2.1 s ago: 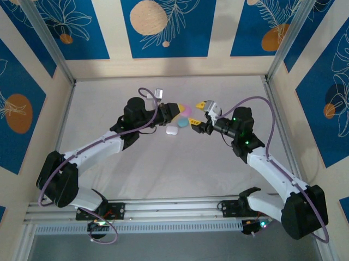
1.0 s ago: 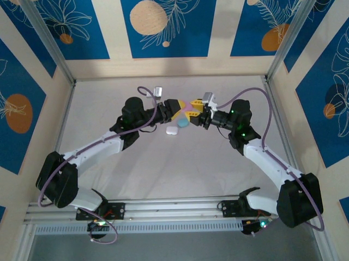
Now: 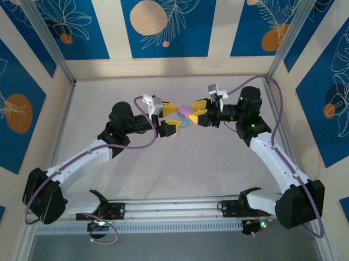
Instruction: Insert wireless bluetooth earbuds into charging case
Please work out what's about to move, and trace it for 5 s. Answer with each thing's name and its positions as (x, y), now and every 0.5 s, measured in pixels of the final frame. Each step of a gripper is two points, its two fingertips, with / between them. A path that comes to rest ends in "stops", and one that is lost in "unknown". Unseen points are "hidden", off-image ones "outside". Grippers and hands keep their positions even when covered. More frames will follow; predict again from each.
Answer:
pink charging case: (187, 112) (185, 112) (184, 112) (184, 111) (184, 110) (185, 110) (184, 110) (182, 108) (177, 107) stops
robot's left gripper: (178, 109)/(182, 122) (182, 110)/(184, 119) (183, 109)/(185, 118) (183, 109)/(185, 118) (184, 109)/(186, 117) (184, 110)/(185, 116) (183, 112)/(184, 118) (180, 112)/(182, 117) (176, 110)/(179, 115) stops
robot's right gripper: (190, 108)/(192, 102) (189, 109)/(190, 103) (188, 109)/(190, 103) (189, 108)/(190, 102) (188, 107)/(190, 101) (188, 107)/(191, 99) (191, 97)/(197, 91) (197, 95)/(206, 90) (252, 109)/(256, 113) (252, 125)/(257, 129) (244, 125)/(250, 128)

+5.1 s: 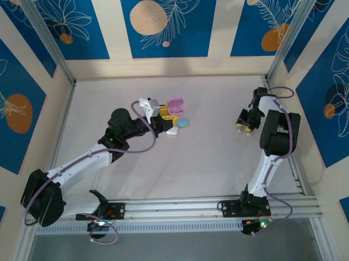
pink charging case: (176, 107) (176, 107) (174, 107) (170, 104) stops
pink earbud: (240, 131) (240, 131) (227, 136) (201, 155) (196, 158) (197, 157) (195, 158) (196, 160) (196, 162) (196, 165) (196, 166)
robot's left gripper: (175, 110)/(178, 115) (174, 110)/(178, 116) (174, 110)/(177, 115) (169, 107)/(173, 113) stops
robot's right gripper: (245, 126)/(251, 129) (244, 130)/(249, 131) (231, 134)/(235, 135) (203, 148)/(208, 146) (201, 149)/(209, 147) (196, 152)/(204, 151) (194, 154)/(200, 153) (192, 160)/(198, 159) (192, 155)/(199, 153) (193, 159)/(200, 157) (195, 164)/(202, 163)

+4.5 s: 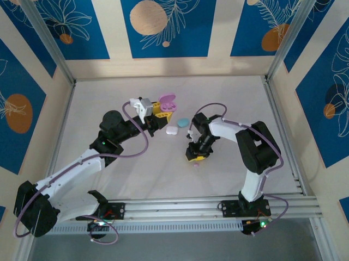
pink charging case: (168, 103) (168, 103) (168, 103) (168, 103) (168, 103) (167, 103) (171, 105) (174, 109) (176, 110) stops
pink earbud: (196, 165) (196, 166) (196, 168) (197, 168) (197, 164) (193, 147) (189, 130) (186, 121) (181, 118) (177, 115) (174, 115)
robot's left gripper: (167, 106)/(171, 111) (167, 106)/(171, 111) (167, 106)/(171, 111) (167, 106)/(171, 111) (167, 106)/(171, 111) (166, 105)/(170, 110) (169, 107)/(173, 112) (173, 112)/(177, 117) (175, 112)/(179, 118) stops
robot's right gripper: (193, 159)/(200, 157) (195, 164)/(202, 163) (196, 163)/(203, 162) (197, 164)/(202, 163) (198, 164)/(202, 163) (194, 137)/(197, 138) (188, 123)/(189, 124) (187, 115)/(188, 116) (181, 110)/(183, 111) (177, 106)/(179, 107) (175, 106)/(177, 107)

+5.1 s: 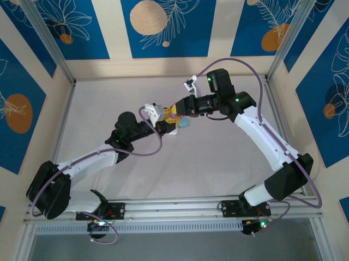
pink charging case: (177, 111) (177, 111) (177, 111) (177, 108) (176, 107) (174, 106) (173, 107) (173, 106) (170, 105) (168, 104) (166, 104)
pink earbud: (174, 115) (174, 115) (173, 114) (174, 112) (173, 111) (172, 110) (171, 111) (170, 110) (168, 109) (165, 109) (164, 109)
pink earbud: hidden hidden (250, 134) (250, 134) (250, 134) (250, 134) (250, 134) (250, 134) (232, 139) (205, 150) (190, 156)
robot's left gripper: (176, 112)/(180, 118) (176, 112)/(179, 117) (176, 112)/(179, 117) (175, 109)/(179, 115) (173, 108)/(177, 113) (173, 109)/(177, 114) (172, 109)/(176, 114) (171, 108)/(175, 114) (169, 107)/(173, 113) (167, 107)/(171, 112) (165, 107)/(169, 112)
robot's right gripper: (174, 106)/(177, 107) (176, 107)/(179, 107) (175, 106)/(180, 106) (181, 102)/(188, 102) (253, 119)/(259, 124) (256, 129)/(262, 134) (253, 131)/(259, 134) (254, 132)/(258, 135) (239, 135)/(244, 136) (204, 148)/(209, 147) (200, 144)/(206, 143)

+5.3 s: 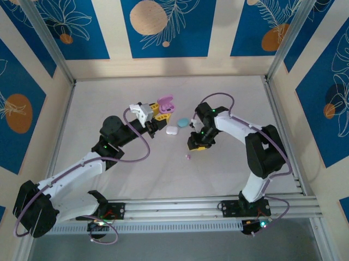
pink earbud: (188, 157) (188, 157) (182, 159) (182, 160) hidden hidden hidden (181, 166) (181, 166) hidden (180, 170)
robot's right gripper: (195, 147)/(202, 147) (187, 153)/(193, 151) (177, 156)/(183, 154) (177, 154)/(182, 152) (178, 154)/(183, 152) (183, 161)/(187, 159) (181, 165)/(185, 163) (178, 158)/(184, 155) (179, 164)/(183, 161) (181, 170)/(185, 167) (180, 168)/(185, 165)

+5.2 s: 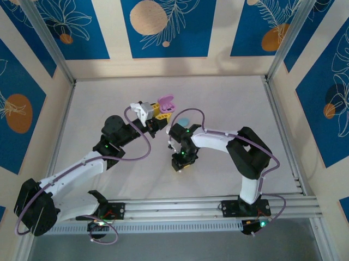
pink charging case: (166, 104) (166, 104) (166, 104) (166, 104) (166, 104) (168, 105) (173, 108) (180, 114) (182, 115) stops
pink earbud: (164, 108) (164, 108) (164, 108) (164, 108) (164, 108) (166, 109) (171, 112) (178, 117) (180, 119) stops
robot's left gripper: (166, 107)/(170, 112) (166, 107)/(170, 112) (166, 107)/(170, 112) (166, 107)/(170, 112) (166, 107)/(170, 112) (166, 106)/(170, 112) (173, 112)/(177, 117) (179, 116)/(182, 121) stops
robot's right gripper: (180, 165)/(186, 162) (178, 164)/(184, 161) (178, 166)/(183, 164) (178, 166)/(183, 164) (179, 165)/(183, 164) (188, 148)/(192, 147) (206, 126)/(210, 126) (206, 115)/(210, 116) (195, 112)/(199, 112) (190, 110)/(194, 109) (190, 111)/(194, 110)

